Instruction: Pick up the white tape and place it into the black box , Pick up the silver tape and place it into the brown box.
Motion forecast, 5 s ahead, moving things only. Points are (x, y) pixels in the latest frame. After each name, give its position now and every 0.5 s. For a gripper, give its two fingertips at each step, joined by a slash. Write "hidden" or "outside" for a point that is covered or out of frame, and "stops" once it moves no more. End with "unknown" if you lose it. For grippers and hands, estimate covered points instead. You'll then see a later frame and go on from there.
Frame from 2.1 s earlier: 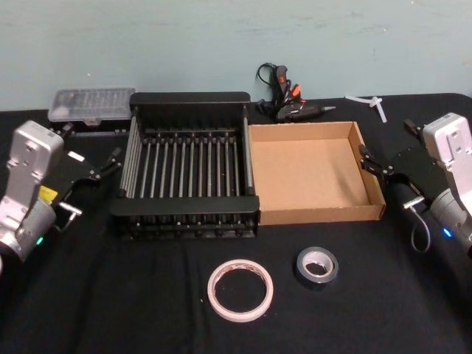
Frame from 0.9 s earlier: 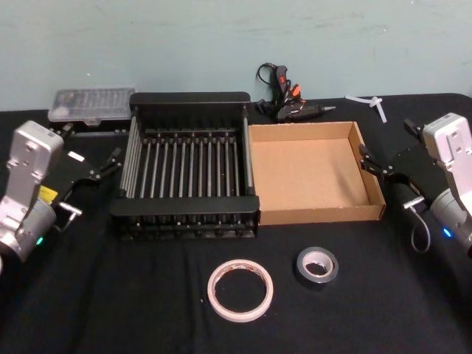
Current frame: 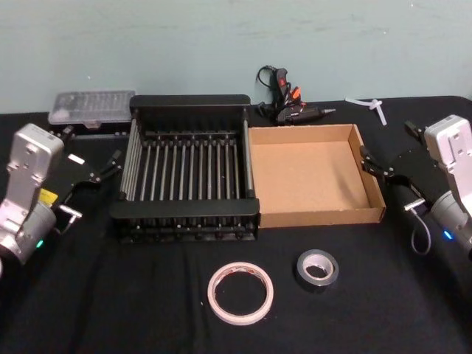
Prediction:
robot's right gripper: (364, 141)/(406, 120) (367, 140)/(410, 118) (371, 147)/(416, 126) (360, 188)/(403, 167) (349, 219)/(391, 200) (332, 242)/(372, 223) (322, 254)/(361, 234) (315, 255)/(353, 235) (314, 255)/(352, 236) (315, 256)/(353, 236) (320, 252)/(346, 238)

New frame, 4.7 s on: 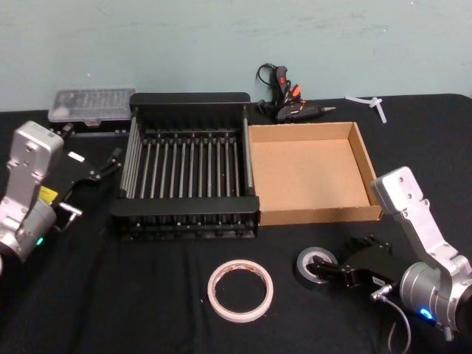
silver tape roll: (317, 268) (322, 268) (325, 267) (326, 257) (329, 217) (328, 182) (319, 157) (312, 163) (311, 167) (312, 171) (312, 174)
robot's right gripper: (316, 255)/(351, 237) (324, 250)/(343, 240) (332, 247)/(338, 244) (333, 241)/(338, 238) (340, 198)/(346, 195) (339, 157)/(345, 154) (328, 138)/(334, 135) (321, 148)/(327, 146) (321, 152)/(326, 149) (312, 153)/(332, 146) (304, 157)/(341, 143)

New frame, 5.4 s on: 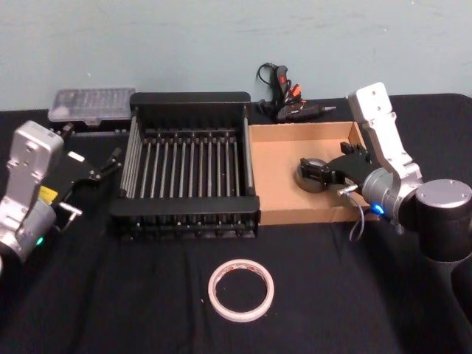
robot's right gripper: (304, 157)/(342, 143) (309, 166)/(348, 152) (304, 196)/(342, 180) (286, 232)/(324, 210) (263, 253)/(299, 226) (248, 270)/(282, 240) (240, 280)/(273, 249) (239, 282)/(272, 252) (237, 282)/(269, 251) (234, 283)/(267, 252) (235, 287)/(268, 255)

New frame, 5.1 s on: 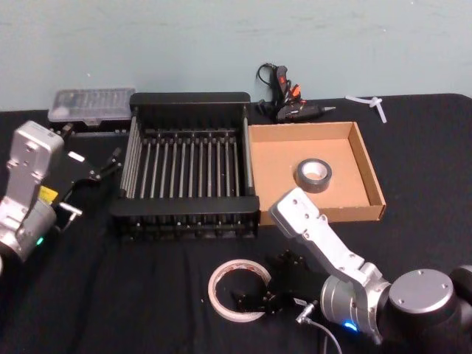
white tape roll: (240, 291) (240, 291) (240, 291) (240, 297) (240, 301) (238, 293) (236, 253) (235, 213) (228, 179) (217, 150) (205, 134)
robot's right gripper: (235, 287)/(268, 256) (235, 287)/(268, 256) (239, 283)/(264, 260) (249, 275)/(257, 267) (252, 274)/(256, 270) (250, 264)/(254, 260) (249, 223)/(253, 220) (249, 186)/(253, 182) (250, 134)/(255, 131) (235, 111)/(240, 108) (220, 114)/(224, 111)

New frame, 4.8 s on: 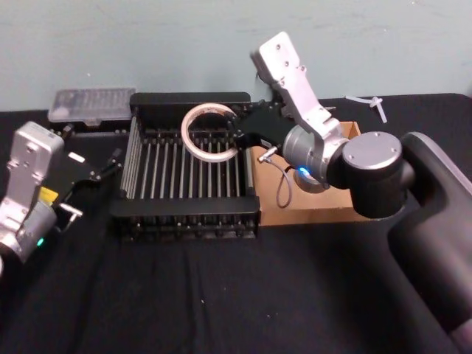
white tape roll: (211, 132) (203, 141) (205, 154) (211, 169) (214, 173) stops
robot's right gripper: (225, 110)/(230, 107) (218, 121)/(222, 118) (217, 126)/(221, 123) (212, 128)/(224, 120) (203, 133)/(232, 115) (200, 135)/(235, 113) (223, 119)/(260, 97) (285, 111)/(326, 92) (322, 133)/(363, 111) (330, 145)/(371, 122) (329, 145)/(371, 121)

